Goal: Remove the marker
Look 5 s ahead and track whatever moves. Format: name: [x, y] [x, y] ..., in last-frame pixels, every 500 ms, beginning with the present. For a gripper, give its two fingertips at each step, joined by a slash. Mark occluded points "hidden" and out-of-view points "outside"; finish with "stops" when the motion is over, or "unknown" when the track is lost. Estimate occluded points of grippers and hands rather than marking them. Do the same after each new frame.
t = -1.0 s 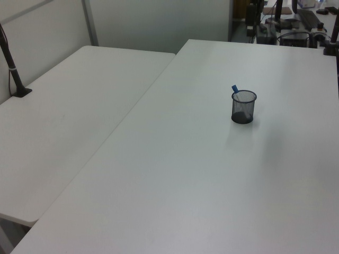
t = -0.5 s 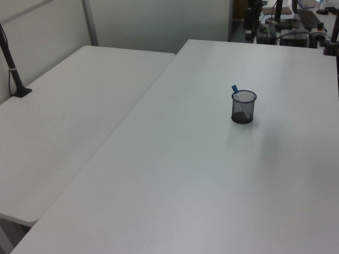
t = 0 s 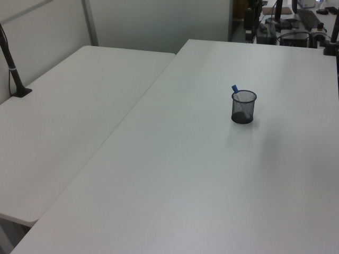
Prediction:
gripper: [255, 29]/[249, 40] [255, 29]/[249, 40] [255, 30]/[249, 41] [254, 33]/[248, 44] [251, 39]/[246, 51] [251, 38]/[246, 49] [249, 38]/[244, 50] [248, 38]/[241, 48] [248, 52]/[241, 64] [245, 64]/[238, 76] [240, 66]/[231, 79]

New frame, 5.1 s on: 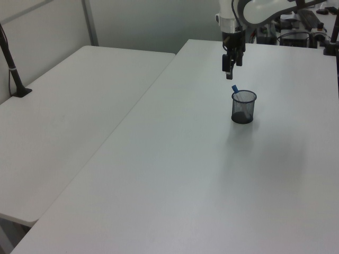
white marker with blue cap: [241, 102] [241, 102] [241, 102] [241, 102] [242, 102] [244, 101] [243, 83] [242, 72] [242, 115] [245, 139] [246, 134]
gripper: [239, 66]/[230, 79] [239, 65]/[229, 78] [240, 71]/[230, 82] [237, 82]/[232, 89] [238, 88]/[235, 92] [237, 88]/[235, 90] [235, 70]/[233, 72] [235, 57]/[233, 59] [230, 97]/[229, 99] [231, 127]/[230, 131] [224, 112]/[219, 122]

